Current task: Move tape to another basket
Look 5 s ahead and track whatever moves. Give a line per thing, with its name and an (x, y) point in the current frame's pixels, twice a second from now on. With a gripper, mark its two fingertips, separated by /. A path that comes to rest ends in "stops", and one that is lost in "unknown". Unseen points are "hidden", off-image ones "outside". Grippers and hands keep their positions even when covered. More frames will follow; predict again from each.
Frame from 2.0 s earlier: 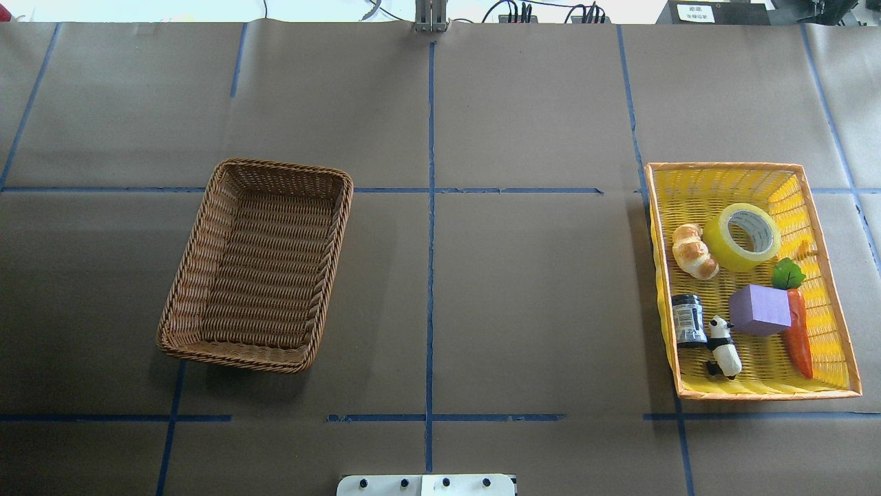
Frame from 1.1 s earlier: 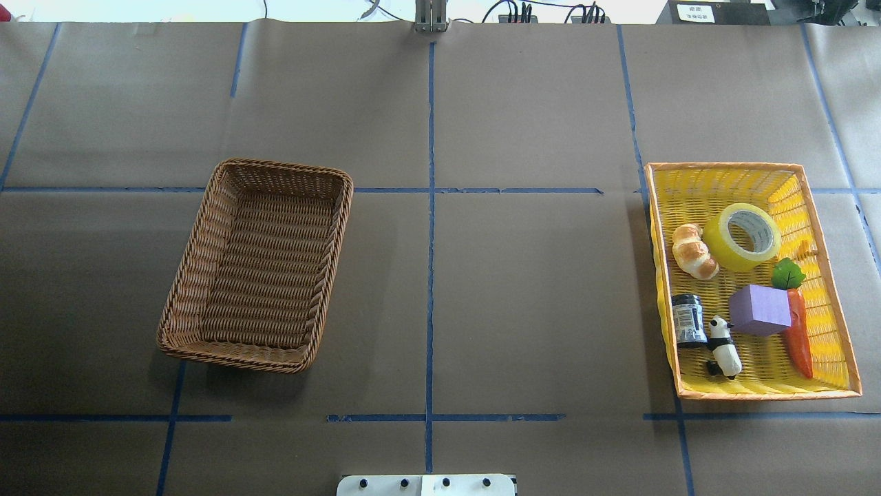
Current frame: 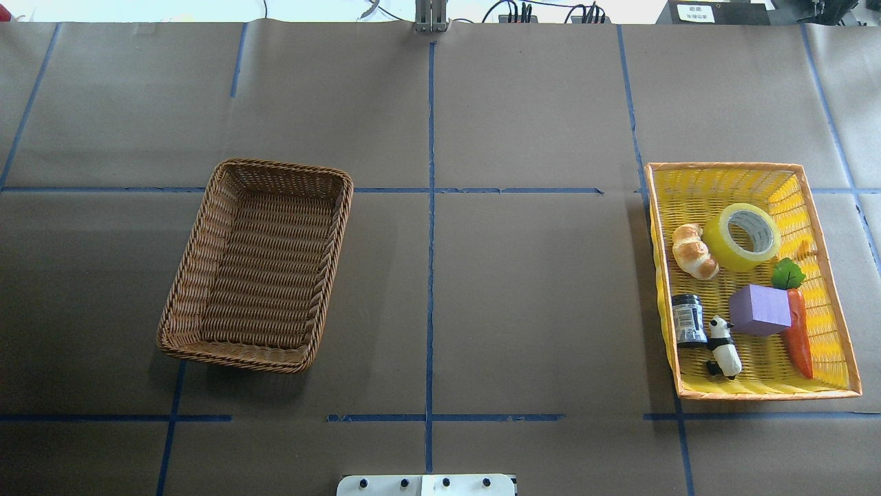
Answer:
yellow tape roll: (743, 236) (743, 236) (743, 236) (743, 236) (743, 236) (743, 236) (743, 236) (742, 236) (744, 234) (747, 231) (758, 206)
robot's right gripper: outside outside outside (836, 194)/outside (771, 213)/(819, 206) (750, 221)/(798, 214) (735, 227)/(783, 221) (736, 233)/(783, 227) (741, 235)/(776, 231) (757, 235)/(766, 234) (783, 209)/(793, 209)

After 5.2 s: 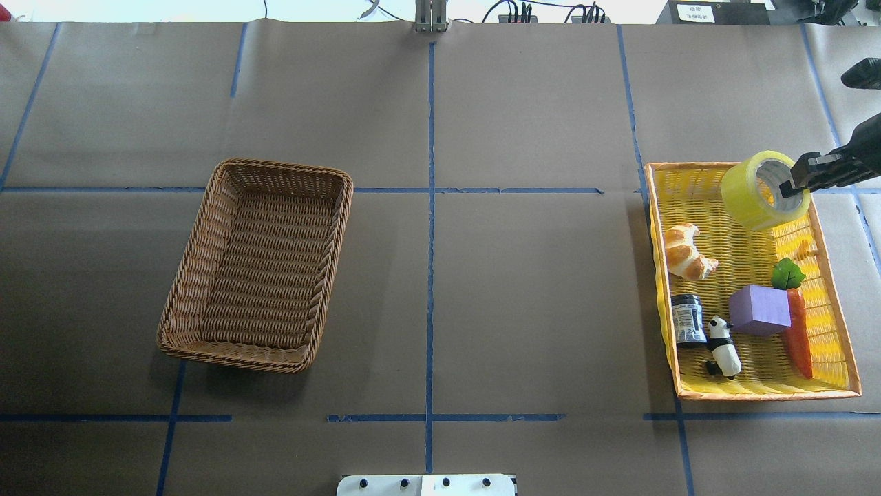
yellow tape roll: (764, 190) (707, 146) (636, 135) (585, 153) (558, 180) (541, 210) (492, 270) (456, 318) (440, 335) (424, 340) (411, 344)
robot's left gripper: outside outside outside/(10, 187) (69, 197)/(105, 176) (104, 208)/(123, 171) (159, 222)/(156, 171) (238, 235)/(222, 169) (298, 268)/(284, 199) (362, 320)/(351, 251) (385, 330)/(376, 260) (398, 333)/(389, 264)
robot's right gripper: (780, 191)/(790, 191) (726, 145)/(737, 147) (651, 146)/(659, 150) (588, 167)/(593, 174) (558, 192)/(560, 200) (539, 225)/(539, 233) (488, 286)/(489, 292) (456, 338)/(458, 343) (445, 347)/(447, 352) (428, 350)/(431, 356) (417, 356)/(420, 361)

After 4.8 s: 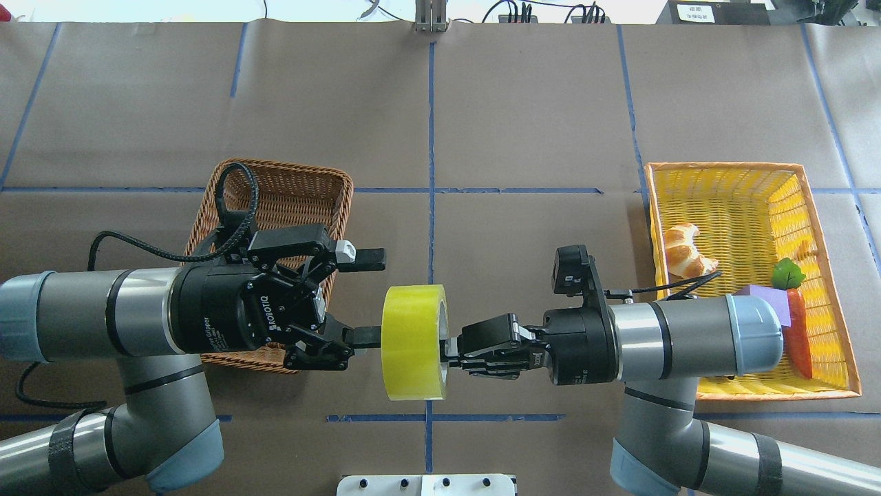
yellow tape roll: (414, 343) (406, 346) (402, 349) (399, 347) (397, 343) (335, 333) (301, 291) (281, 279) (264, 274) (247, 269) (252, 269)
robot's left gripper: (394, 333)/(385, 262) (401, 335)/(393, 267) (404, 332)/(397, 271) (410, 314)/(408, 295) (409, 313)/(408, 298) (348, 308)/(347, 293) (311, 266)/(314, 254) (296, 241)/(302, 232) (280, 239)/(289, 233) (273, 261)/(283, 259) (271, 274)/(282, 274)
robot's right gripper: (421, 353)/(424, 358) (411, 357)/(414, 362) (408, 360)/(411, 366) (406, 354)/(413, 367) (414, 341)/(425, 367) (422, 332)/(432, 358) (455, 237)/(480, 269) (521, 145)/(561, 172) (593, 128)/(643, 137) (670, 135)/(725, 126) (760, 137)/(815, 118)

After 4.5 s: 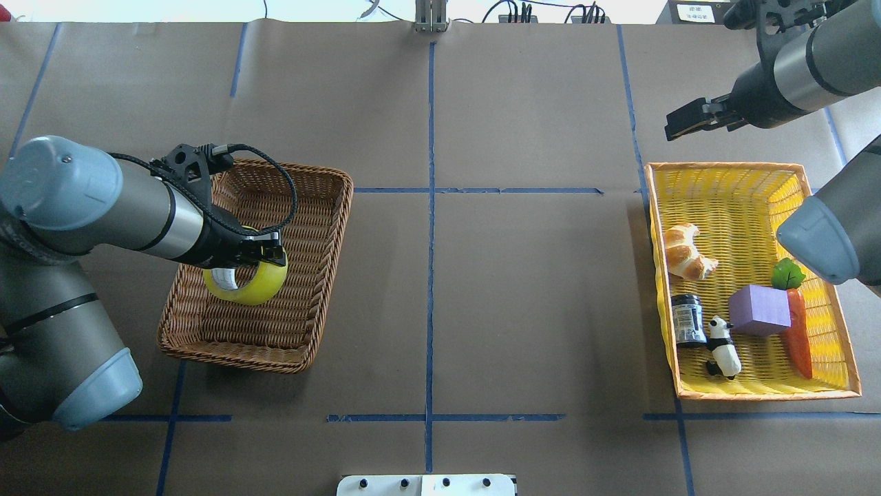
yellow tape roll: (246, 269) (253, 269) (259, 270) stops
robot's left gripper: (272, 262)/(283, 260) (271, 274)/(282, 274) (272, 263)/(290, 262) (195, 225)/(254, 232) (77, 192)/(138, 199) outside outside outside outside stops
robot's right gripper: (672, 135)/(727, 126) (762, 137)/(817, 118) (837, 146)/outside outside outside outside outside stops

